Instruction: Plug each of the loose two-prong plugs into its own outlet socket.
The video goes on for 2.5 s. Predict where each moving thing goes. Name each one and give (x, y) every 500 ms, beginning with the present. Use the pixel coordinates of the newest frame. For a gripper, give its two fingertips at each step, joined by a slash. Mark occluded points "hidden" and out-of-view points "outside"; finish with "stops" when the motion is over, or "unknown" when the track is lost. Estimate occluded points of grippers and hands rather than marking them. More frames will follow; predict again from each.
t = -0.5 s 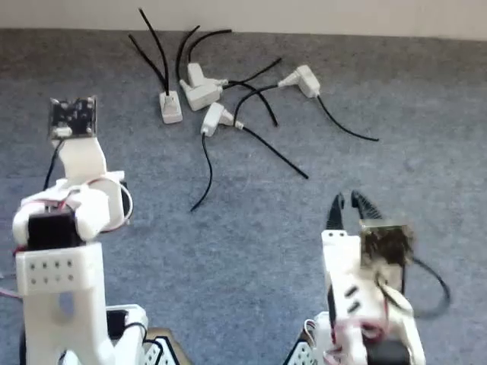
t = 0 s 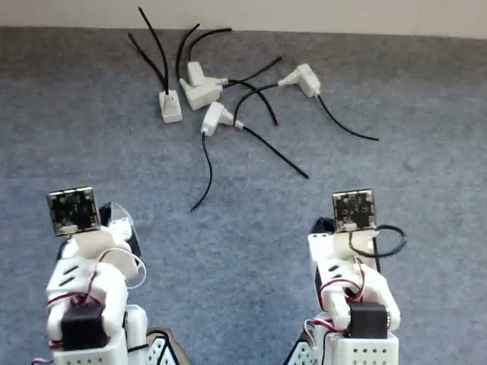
left gripper: (111, 204)/(103, 207) (135, 241)/(126, 243) (137, 250)/(128, 251) (139, 259)/(130, 260) stops
right gripper: (319, 219)/(325, 219) (312, 242)/(319, 240) (312, 250)/(318, 249) (311, 259)/(318, 257) stops

